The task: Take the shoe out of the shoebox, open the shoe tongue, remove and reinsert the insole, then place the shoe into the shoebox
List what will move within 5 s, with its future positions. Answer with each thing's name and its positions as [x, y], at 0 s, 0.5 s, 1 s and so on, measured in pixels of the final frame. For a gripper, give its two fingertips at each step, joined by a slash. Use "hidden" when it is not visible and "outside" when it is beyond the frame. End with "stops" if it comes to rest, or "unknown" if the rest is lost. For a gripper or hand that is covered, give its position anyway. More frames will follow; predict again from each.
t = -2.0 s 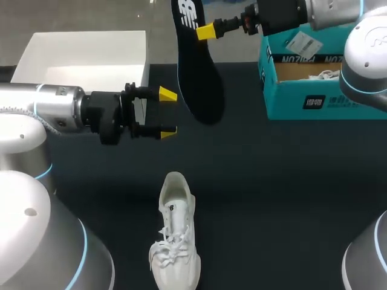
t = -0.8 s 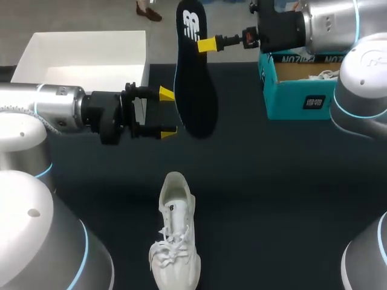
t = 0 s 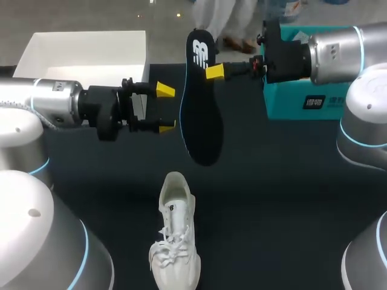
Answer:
black and blue insole: [201, 100] [198, 106] [192, 106] [190, 105] [186, 109] [185, 117] [183, 120] [183, 123] [184, 124] [183, 122] [184, 121]
robot's left gripper: [174, 95]/[175, 122] [175, 95]/[177, 121] [186, 102]/[186, 126] [189, 113]/[189, 119] [183, 116]/[183, 118] [184, 120]/[183, 122] [182, 122]/[182, 124] [180, 125]/[180, 127] [182, 127]/[182, 129] [182, 125]/[182, 127] [182, 122]/[182, 124]
robot's right gripper: [206, 74]/[206, 74] [203, 81]/[203, 81] [196, 80]/[196, 80] [195, 79]/[195, 80] [192, 71]/[196, 70] [188, 66]/[193, 50] [187, 64]/[192, 48] [186, 63]/[197, 52] [185, 67]/[202, 58] [189, 74]/[208, 64] [183, 82]/[205, 70]

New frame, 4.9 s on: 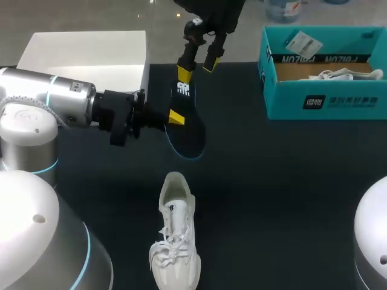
black and blue insole: [184, 120] [180, 123] [177, 126] [175, 127] [167, 124] [168, 123] [169, 119] [169, 117] [169, 116] stops
robot's left gripper: [184, 122]/[183, 124] [180, 122]/[179, 124] [176, 126]/[175, 128] [174, 124]/[174, 127] [165, 121]/[165, 124] [165, 121]/[165, 124] [165, 119]/[164, 121] [166, 114]/[165, 116] [167, 113]/[166, 115] [167, 113]/[166, 115] [168, 106]/[167, 107]
robot's right gripper: [184, 82]/[206, 71] [184, 84]/[206, 71] [182, 82]/[208, 68] [183, 82]/[209, 69] [183, 82]/[209, 69] [183, 82]/[209, 69] [183, 83]/[209, 69] [183, 83]/[209, 69] [183, 83]/[209, 69] [189, 79]/[215, 66] [191, 79]/[217, 66]

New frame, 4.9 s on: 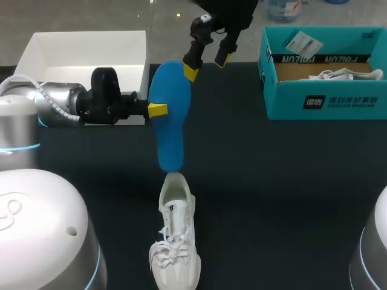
black and blue insole: [170, 113] [171, 112] [173, 112] [174, 110] [175, 106] [175, 106] [173, 103] [170, 100] [167, 97] [167, 99] [167, 102]
robot's left gripper: [168, 108]/[167, 109] [167, 106]/[166, 106] [170, 101]/[170, 101] [174, 96]/[173, 95] [174, 91]/[174, 90] [175, 92]/[174, 91] [178, 86]/[177, 85] [169, 91]/[169, 92] [166, 93]/[165, 94] [166, 93]/[166, 94] [163, 101]/[162, 103]

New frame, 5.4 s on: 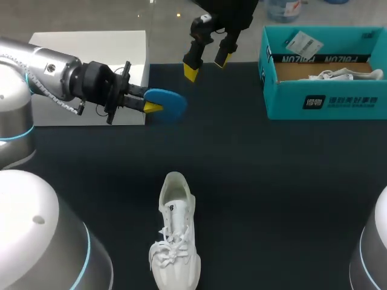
black and blue insole: [166, 105] [163, 109] [161, 113] [159, 118] [162, 125] [156, 123] [151, 120] [160, 128] [169, 126] stops
robot's left gripper: [163, 103]/[162, 106] [164, 104]/[164, 107] [165, 106]/[164, 109] [156, 114]/[155, 116] [161, 126]/[160, 128] [160, 126]/[160, 128] [148, 122]/[147, 123] [158, 136]/[157, 138] [168, 131]/[168, 132] stops
robot's right gripper: [191, 79]/[217, 66] [191, 79]/[217, 66] [191, 79]/[217, 66] [191, 79]/[217, 66] [191, 79]/[217, 66] [191, 79]/[217, 66] [191, 79]/[217, 66] [191, 79]/[217, 66] [191, 79]/[217, 66] [187, 76]/[213, 65] [197, 90]/[218, 86]

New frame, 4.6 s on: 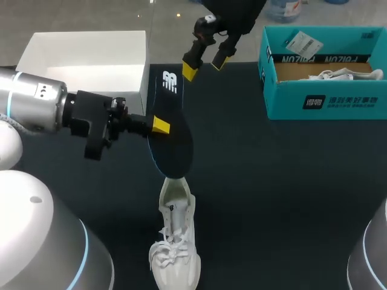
black and blue insole: [170, 124] [170, 124] [170, 124] [170, 124] [170, 124] [170, 124] [171, 120] [181, 121] stops
robot's left gripper: [168, 130]/[168, 131] [168, 130]/[168, 131] [168, 130]/[168, 131] [168, 130]/[168, 131] [168, 130]/[168, 131] [168, 130]/[168, 131] [169, 129]/[167, 132] [154, 143]/[145, 167] [146, 141]/[134, 169] [146, 141]/[134, 169] [144, 141]/[130, 169]
robot's right gripper: [188, 79]/[214, 69] [199, 90]/[219, 88] [194, 94]/[210, 96] [184, 105]/[195, 109] [175, 108]/[183, 112] [173, 110]/[175, 111] [172, 112]/[173, 112] [185, 111]/[186, 111] stops

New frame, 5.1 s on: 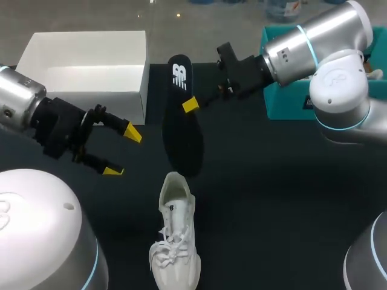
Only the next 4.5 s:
black and blue insole: [182, 118] [182, 118] [182, 118] [182, 118] [181, 119] [175, 125] [167, 140] [169, 145] [170, 153] [172, 155]
robot's left gripper: [140, 141]/[124, 170] [117, 158]/[98, 191] [105, 167]/[84, 200] [102, 166]/[82, 198] [92, 172]/[73, 203] stops
robot's right gripper: [184, 109]/[184, 109] [184, 109]/[184, 109] [184, 109]/[184, 109] [184, 109]/[184, 109] [184, 109]/[184, 109] [177, 115]/[177, 115] [169, 132]/[170, 132] [173, 136]/[173, 136] [171, 147]/[171, 147] [174, 152]/[175, 152]

